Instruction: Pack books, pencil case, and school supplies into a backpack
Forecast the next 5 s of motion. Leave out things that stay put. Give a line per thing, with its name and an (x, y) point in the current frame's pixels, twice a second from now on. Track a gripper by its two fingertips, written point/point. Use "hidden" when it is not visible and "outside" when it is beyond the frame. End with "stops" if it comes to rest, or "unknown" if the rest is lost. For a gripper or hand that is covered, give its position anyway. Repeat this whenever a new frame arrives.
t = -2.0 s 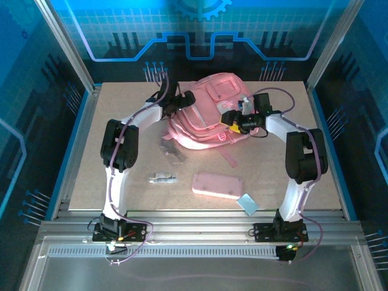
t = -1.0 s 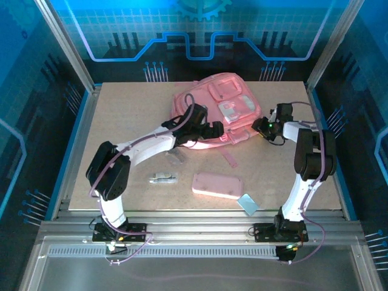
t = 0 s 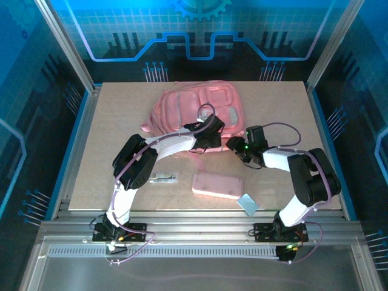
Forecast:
pink backpack: (198, 116) (196, 116) (195, 116) (194, 116) (194, 116) (194, 116) (200, 116) (210, 116) (220, 116) (223, 115) (225, 114)
robot's left gripper: (202, 136)/(214, 135) (196, 137)/(209, 136) (193, 136)/(202, 136) (184, 133)/(195, 133) (192, 134)/(199, 133) (192, 135)/(192, 135) (172, 131)/(172, 131) (208, 118)/(208, 118) (220, 125)/(220, 125) (203, 128)/(203, 128) (178, 114)/(178, 114)
robot's right gripper: (229, 147)/(239, 150) (244, 126)/(257, 130) (239, 124)/(241, 125) (239, 124)/(239, 125) (239, 124)/(239, 125) (239, 124)/(240, 125) (243, 123)/(244, 123) (250, 109)/(260, 113) (230, 127)/(236, 133) (228, 130)/(228, 130) (241, 129)/(241, 129)

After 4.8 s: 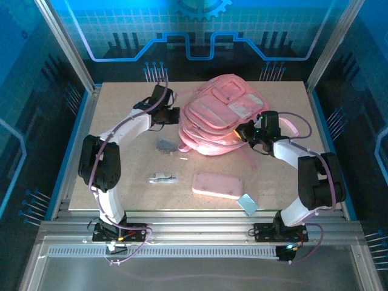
pink backpack: (223, 115) (228, 112) stops
robot's left gripper: (173, 114)/(173, 114) (196, 119)/(201, 120) (196, 132)/(199, 132) (200, 133)/(202, 133) (200, 133)/(203, 133) (207, 137)/(208, 137) (214, 140)/(226, 139) (212, 127)/(223, 128) (211, 127)/(223, 129) (219, 131)/(228, 132) (223, 132)/(223, 133)
robot's right gripper: (236, 130)/(237, 131) (242, 126)/(246, 129) (231, 123)/(238, 127) (224, 133)/(232, 138) (224, 139)/(233, 144) (230, 135)/(233, 137) (246, 128)/(246, 128) (245, 126)/(245, 126) stops

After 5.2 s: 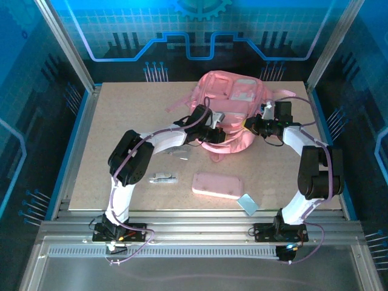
robot's left gripper: (225, 134)/(225, 134) (195, 124)/(195, 124) (213, 122)/(213, 122) (229, 124)/(229, 124) (217, 133)/(217, 133) (192, 112)/(192, 112) (169, 106)/(188, 104) (154, 117)/(174, 112) (156, 126)/(174, 120) stops
robot's right gripper: (244, 125)/(244, 125) (244, 126)/(244, 126) (248, 117)/(262, 121) (238, 121)/(249, 127) (238, 132)/(238, 132) (239, 132)/(239, 133) (223, 131)/(237, 129) (209, 178)/(217, 160) (213, 188)/(214, 166) (210, 195)/(208, 174) (210, 197)/(207, 177)

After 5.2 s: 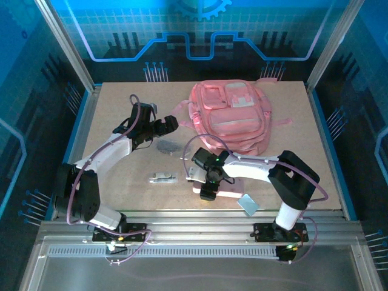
pink backpack: (230, 118) (230, 118) (230, 118) (230, 118) (229, 116) (228, 114) (223, 114) (218, 116) stops
pink pencil case: (218, 184) (214, 177) (231, 153) (270, 141) (274, 143) (278, 145) (272, 139) (254, 129) (237, 122) (230, 122) hidden
robot's left gripper: (154, 127)/(172, 120) (154, 126)/(172, 119) (171, 118)/(191, 117) (218, 114)/(233, 125) (229, 121)/(240, 134) (232, 123)/(232, 123) (226, 105)/(226, 105) (226, 101)/(226, 101) (226, 96)/(226, 96) stops
robot's right gripper: (210, 195)/(207, 177) (204, 185)/(204, 167) (217, 151)/(228, 136) (260, 133)/(279, 129) (270, 137)/(289, 136) (271, 136)/(290, 135) (268, 132)/(286, 132) (243, 115)/(260, 117) (235, 110)/(252, 115) (234, 126)/(243, 128) (213, 110)/(216, 111)

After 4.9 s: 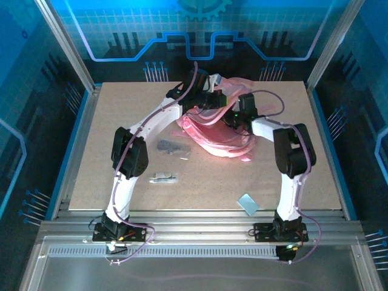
pink backpack: (218, 116) (213, 113) stops
clear plastic packet with dark contents: (173, 149) (173, 149) (173, 149) (173, 149) (173, 149) (172, 149) (171, 149) (171, 148) (203, 141) (235, 134) (258, 130)
robot's left gripper: (226, 98)/(226, 98) (223, 95)/(223, 95) (221, 95)/(222, 95) (179, 111)/(196, 105) (142, 117)/(158, 107) (138, 119)/(153, 108) (139, 119)/(154, 108) (139, 118)/(154, 107) (144, 117)/(158, 108) (174, 113)/(193, 112) (212, 113)/(228, 122)
robot's right gripper: (217, 116)/(220, 117) (214, 113)/(221, 115) (220, 130)/(232, 126) (191, 159)/(201, 146) (173, 161)/(180, 143) (170, 158)/(175, 140) (169, 155)/(171, 146) (169, 153)/(170, 148) (174, 150)/(176, 147) (218, 133)/(221, 131) (259, 130)/(264, 130)

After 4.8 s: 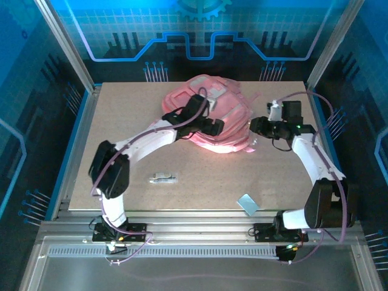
pink backpack: (210, 113) (210, 113) (210, 113) (209, 113) (209, 113) (209, 113) (209, 113) (209, 113) (208, 113) (208, 115) (212, 120)
clear plastic packet with dark contents: (254, 130) (265, 132) (259, 130) (254, 129) hidden hidden hidden hidden hidden hidden hidden
robot's left gripper: (199, 113)/(218, 120) (219, 116)/(232, 126) (222, 123)/(222, 123) (213, 101)/(213, 101) (212, 99)/(212, 99) (213, 101)/(213, 101) (213, 99)/(213, 99) (200, 104)/(214, 103) (159, 108)/(169, 100) (171, 103)/(171, 103) (175, 115)/(175, 115)
robot's right gripper: (251, 127)/(255, 127) (262, 131)/(267, 131) (262, 130)/(267, 131) (256, 128)/(260, 128) (232, 119)/(236, 120) (214, 107)/(221, 112) (228, 112)/(240, 117) (253, 120)/(274, 122) (244, 129)/(264, 129) (229, 140)/(248, 136) (198, 150)/(211, 146)

